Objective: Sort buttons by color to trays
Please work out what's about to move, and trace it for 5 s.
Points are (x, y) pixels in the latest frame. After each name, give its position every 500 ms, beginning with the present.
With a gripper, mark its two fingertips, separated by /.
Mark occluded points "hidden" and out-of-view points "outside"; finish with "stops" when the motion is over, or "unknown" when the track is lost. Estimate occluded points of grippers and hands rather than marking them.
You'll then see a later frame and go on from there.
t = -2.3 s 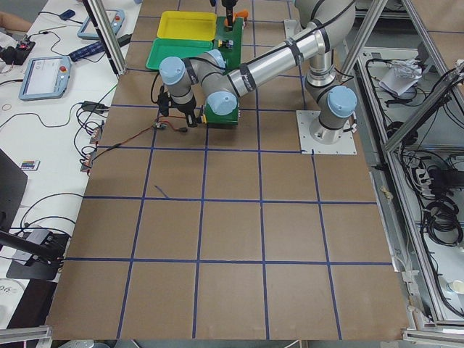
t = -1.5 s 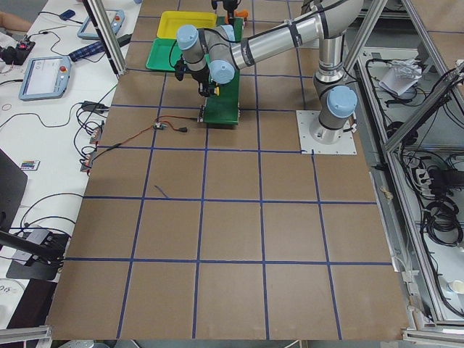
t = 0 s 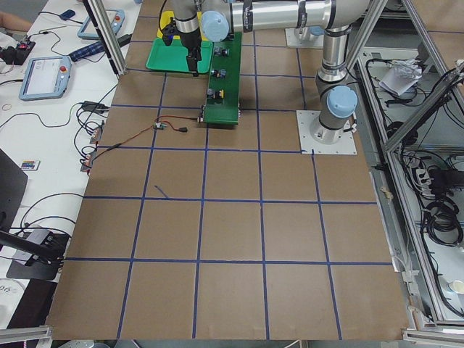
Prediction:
green push button: (221, 52) (221, 50) (222, 47) (222, 45) (222, 43) (222, 40) (222, 38) (222, 36) hidden hidden hidden
green push button: (218, 73) (219, 71) (219, 69) (219, 66) (219, 63) (220, 61) (220, 59) (220, 57) (220, 54) (220, 52) (220, 50)
yellow push button: (215, 94) (216, 91) (216, 88) (216, 86) (216, 83) (217, 80) (217, 78) (217, 75) (218, 72) (218, 70) (218, 68)
robot's left gripper: (196, 77)/(199, 63) (195, 75)/(196, 61) (198, 71)/(199, 57) (201, 66)/(200, 52) (199, 65)/(199, 51) (199, 63)/(199, 49) (200, 68)/(200, 53) (203, 70)/(203, 55) (203, 70)/(204, 56) (203, 70)/(203, 56) (201, 75)/(201, 61)
robot's right gripper: (232, 39)/(231, 32) (230, 37)/(229, 32) (216, 18)/(216, 14) (203, 15)/(202, 11) (201, 20)/(200, 14) (209, 19)/(208, 11) (214, 22)/(214, 13) (217, 29)/(217, 20) (221, 35)/(221, 26) (222, 38)/(222, 31) (213, 35)/(213, 31)

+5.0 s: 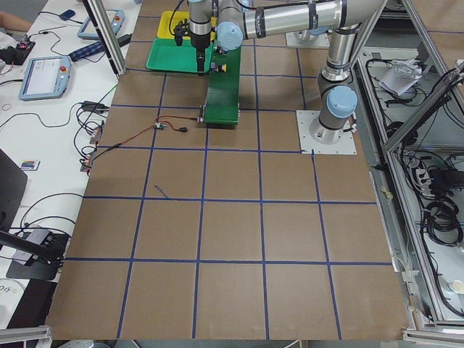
green push button: (220, 50) (221, 47) (221, 45) (221, 43) (221, 41) (222, 39) (222, 37) (222, 35) (222, 33) stops
yellow push button: (218, 67) (219, 65) (219, 63) (220, 61) (220, 59) (220, 57) (220, 55) (220, 53) (221, 51) (221, 49) (221, 47)
robot's left gripper: (201, 76)/(201, 61) (203, 75)/(203, 61) (209, 66)/(208, 51) stops
robot's right gripper: (212, 34)/(212, 30) (190, 34)/(191, 30) (190, 38)/(190, 32) (199, 32)/(198, 23) (217, 27)/(217, 18) (224, 29)/(224, 20) (225, 30)/(224, 21) (225, 30)/(224, 21) (225, 31)/(225, 22) (225, 36)/(224, 27) (223, 37)/(223, 32)

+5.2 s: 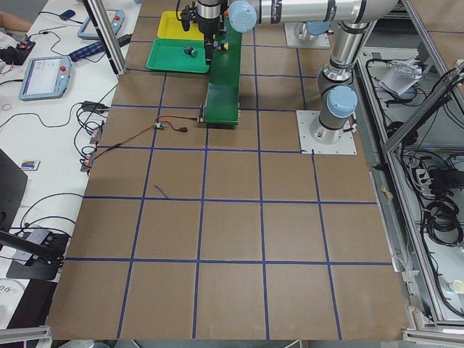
green push button: (222, 30) (212, 35) (201, 40) (191, 46) stops
yellow push button: (221, 46) (221, 44) (221, 43) (221, 41) (222, 39) (222, 37) (222, 35) (222, 33) (222, 32) hidden hidden
robot's right gripper: (222, 36)/(222, 32) (201, 34)/(201, 30) (192, 42)/(192, 35) (202, 32)/(201, 24) (216, 27)/(216, 19) (219, 32)/(219, 25) (220, 36)/(221, 29) (221, 40)/(221, 35) (214, 34)/(214, 30) (193, 25)/(193, 21) (194, 25)/(194, 18)

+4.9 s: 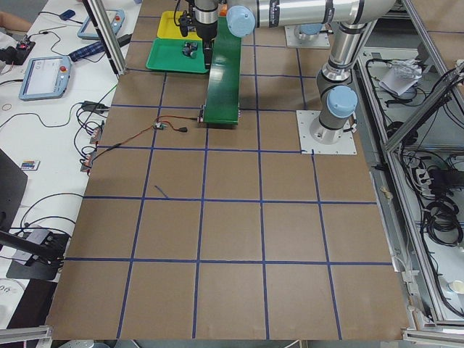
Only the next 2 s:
robot's right gripper: (193, 26)/(194, 20) (198, 14)/(199, 6) outside outside outside

